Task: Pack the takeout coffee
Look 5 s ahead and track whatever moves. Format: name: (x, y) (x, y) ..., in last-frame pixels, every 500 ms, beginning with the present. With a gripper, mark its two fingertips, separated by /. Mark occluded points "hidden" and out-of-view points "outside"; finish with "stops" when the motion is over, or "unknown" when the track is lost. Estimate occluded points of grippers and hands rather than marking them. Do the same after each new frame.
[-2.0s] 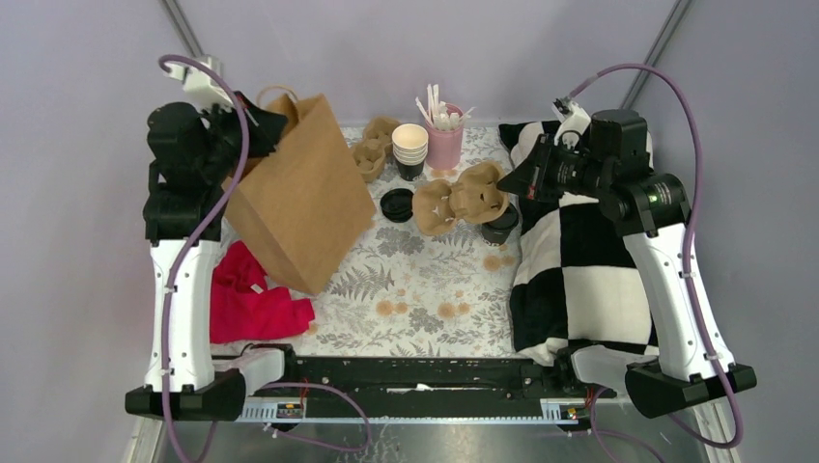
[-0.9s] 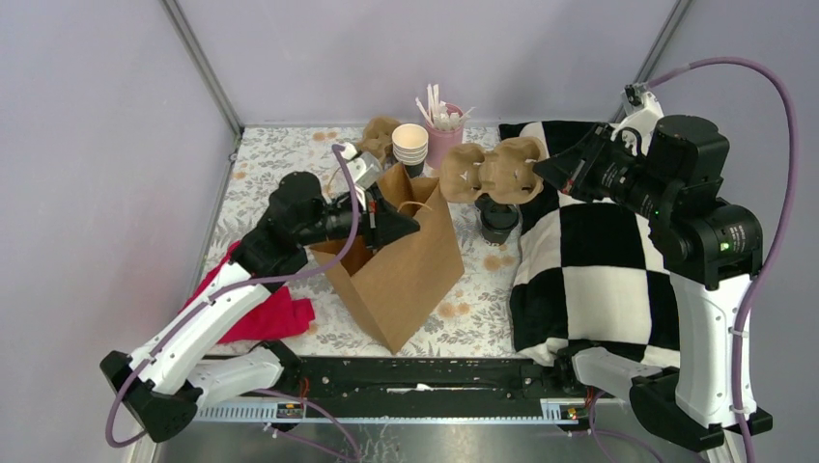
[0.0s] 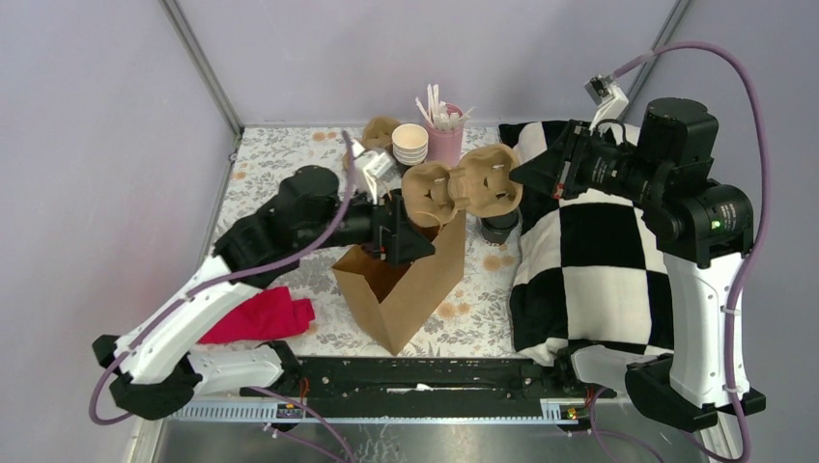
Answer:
brown paper bag: (399, 269) (399, 269) (398, 264) (390, 232) (395, 248) (396, 254) (396, 260) (406, 262) (401, 258) (392, 257) (388, 256)
cardboard cup carrier: (462, 187) (466, 211) (465, 219) (461, 229) (460, 240) (454, 241) (434, 256) (423, 266) (418, 263) (409, 258) (409, 250)
robot's left gripper: (412, 235)/(434, 247) (343, 207)/(377, 192) (372, 200)/(375, 198) (399, 159)/(399, 159) (421, 201)/(421, 201) (426, 202)/(426, 202) (435, 198)/(435, 198) (442, 196)/(442, 196) (428, 198)/(428, 198) (408, 191)/(408, 191) (423, 190)/(423, 190)
robot's right gripper: (512, 173)/(512, 173) (518, 200)/(518, 200) (518, 205)/(518, 205) (510, 213)/(510, 213) (504, 222)/(504, 222) (507, 218)/(507, 218) (468, 239)/(468, 239) (454, 243)/(454, 243) (448, 245)/(448, 245) (434, 234)/(434, 234) (430, 222)/(430, 222)

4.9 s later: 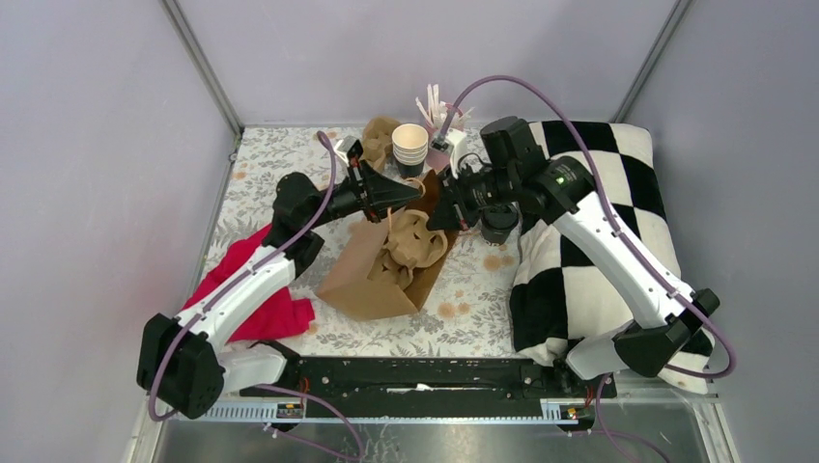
brown paper bag: (385, 256) (403, 255) (396, 261) (394, 259) (392, 258) (398, 255) (399, 254) (400, 250) (405, 243) (408, 256) (410, 269)
cardboard cup carrier: (407, 249) (417, 253) (405, 262) (400, 259) (398, 252) (400, 251) (401, 250) (404, 250) (413, 251) (408, 263) (402, 271)
robot's left gripper: (420, 190)/(420, 190) (433, 193)/(433, 193) (412, 193)/(412, 193) (409, 193)/(409, 193) (405, 192)/(405, 192) (409, 194)/(409, 194) (410, 193)/(410, 193) (409, 189)/(409, 189) (379, 187)/(379, 187) (374, 199)/(374, 199) (376, 214)/(377, 212)
robot's right gripper: (428, 225)/(428, 225) (440, 229)/(440, 229) (421, 241)/(421, 241) (415, 241)/(416, 239) (413, 238)/(416, 235) (418, 217)/(443, 202) (458, 211)/(502, 216) (463, 234)/(467, 235) (461, 223)/(461, 223) (461, 218)/(461, 218) (440, 216)/(440, 216)

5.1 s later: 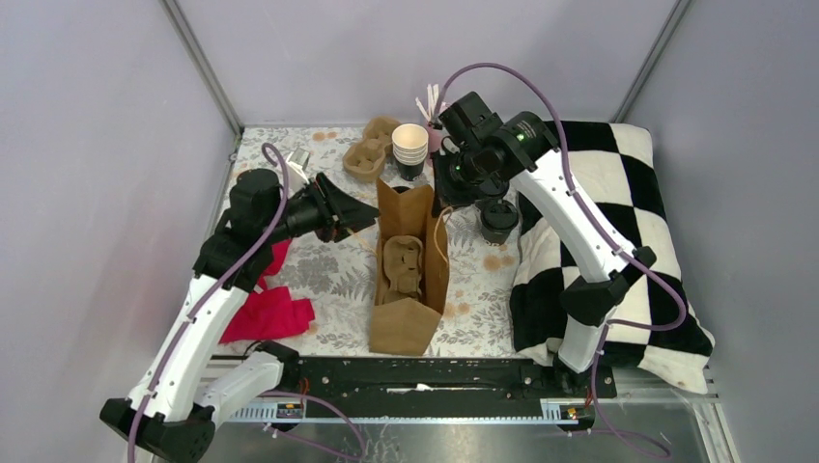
brown paper bag: (411, 269) (392, 251) (387, 252) (385, 257) (385, 257) (385, 253) (384, 254) (385, 256) (385, 257) (384, 256) (411, 262)
cardboard cup carrier: (402, 271) (387, 261) (380, 247) (371, 251) (373, 253) (376, 251) (375, 252) (376, 255) (375, 255) (374, 256) (413, 260)
robot's left gripper: (374, 217)/(378, 210) (305, 175)/(337, 161) (347, 153)/(374, 150) (367, 186)/(391, 192) (369, 194)/(387, 201) (372, 193)/(372, 193) (364, 194)/(364, 194) (363, 201)/(363, 201) (362, 202)/(362, 202) (362, 202)/(362, 202) (356, 203)/(356, 203)
robot's right gripper: (435, 214)/(435, 214) (413, 198)/(413, 198) (397, 195)/(397, 195) (394, 199)/(394, 199) (394, 199)/(394, 199) (394, 197)/(400, 196) (417, 212)/(448, 206) (448, 275)/(474, 256) (429, 228)/(455, 207) (425, 264)/(448, 243) (418, 222)/(418, 222)

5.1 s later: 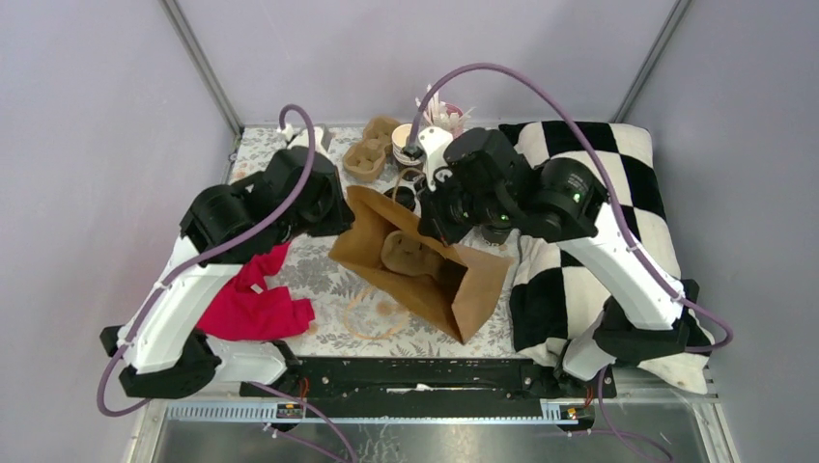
brown paper bag: (418, 263) (412, 267) (405, 254) (404, 238) (389, 255) (387, 279) (391, 277) (397, 267) (394, 260) stops
cardboard cup carrier: (424, 261) (414, 280) (409, 260) (404, 233) (396, 261) (386, 292) (394, 293) (401, 282) hidden hidden hidden
robot's left gripper: (353, 215)/(353, 215) (360, 214)/(360, 214) (359, 200)/(359, 200) (354, 190)/(354, 190) (344, 212)/(346, 212) (326, 221)/(360, 218) (334, 229)/(351, 230) (337, 230)/(337, 230) (338, 236)/(338, 236) (326, 244)/(326, 244) (335, 242)/(335, 242)
robot's right gripper: (420, 229)/(420, 229) (417, 232)/(417, 232) (413, 224)/(413, 224) (407, 218)/(407, 218) (409, 227)/(409, 227) (405, 242)/(405, 242) (406, 241)/(406, 241) (403, 235)/(414, 229) (417, 183)/(456, 169) (506, 184)/(548, 188) (485, 214)/(521, 210)

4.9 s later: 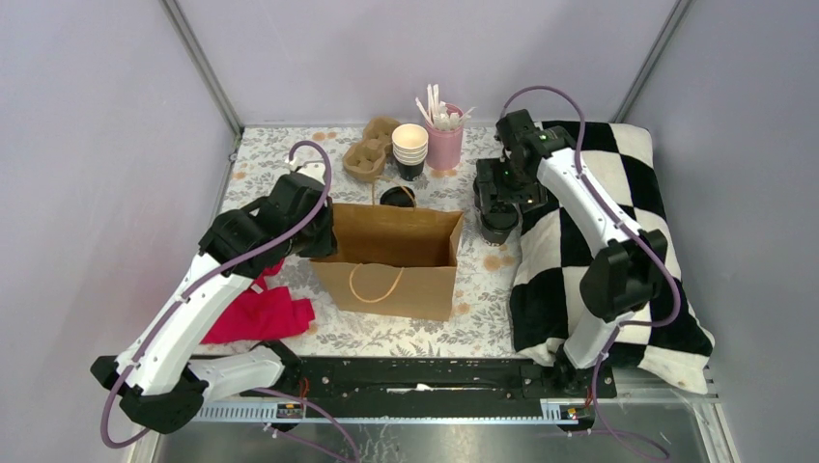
black lidded coffee cup: (498, 223) (498, 223) (498, 223) (498, 223) (498, 223) (498, 223) (498, 223) (501, 229) (497, 217) (463, 191) (399, 196)
robot's left gripper: (335, 242)/(335, 242) (336, 243)/(336, 243) (337, 243)/(337, 243) (337, 243)/(337, 243) (338, 243)/(338, 243) (338, 243)/(338, 243) (338, 243)/(338, 243) (339, 241)/(339, 241) (336, 229)/(336, 229) (325, 228)/(325, 228) (328, 234)/(328, 234)
robot's right gripper: (486, 211)/(523, 209) (485, 217)/(521, 212) (486, 215)/(518, 210) (486, 216)/(518, 211) (485, 216)/(517, 210) (485, 217)/(517, 211) (485, 217)/(517, 211) (490, 224)/(521, 218) (491, 212)/(522, 207) (476, 186)/(500, 179) (436, 171)/(439, 166)

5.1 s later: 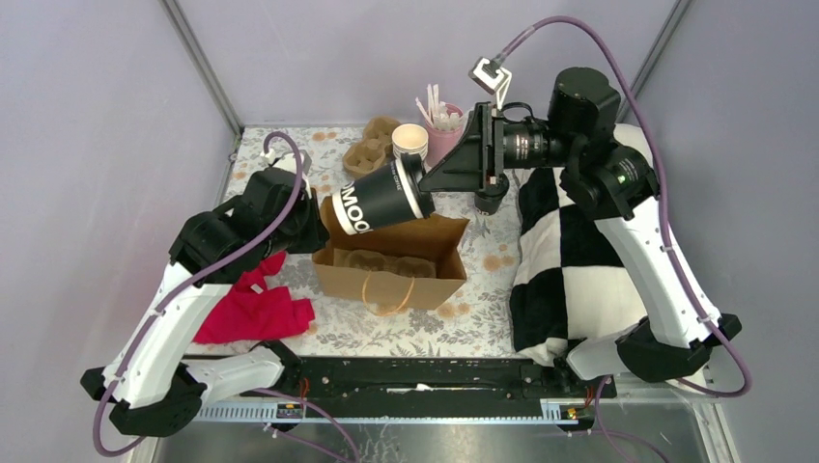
brown paper bag: (390, 258) (390, 253) (392, 250) (392, 252) (389, 256) (388, 260) (387, 262) (384, 264) (388, 274) (389, 279) (389, 281)
black lidded coffee cup: (381, 197) (391, 220) (407, 248) (418, 260) (421, 267) (401, 275) hidden hidden hidden hidden hidden
robot's left gripper: (327, 234)/(327, 234) (327, 228)/(327, 228) (333, 227)/(333, 227) (336, 228)/(336, 228) (332, 228)/(332, 228) (339, 223)/(339, 223) (333, 226)/(333, 226) (336, 222)/(336, 222) (342, 249)/(342, 249) (336, 266)/(336, 266) (334, 274)/(334, 274)
robot's right gripper: (420, 182)/(423, 178) (408, 215)/(427, 202) (414, 245)/(437, 219) (420, 265)/(444, 234) (427, 274)/(449, 242) (399, 288)/(416, 249) (403, 286)/(421, 248) (395, 291)/(410, 254) (391, 297)/(406, 261) (407, 300)/(420, 266) (407, 292)/(420, 260)

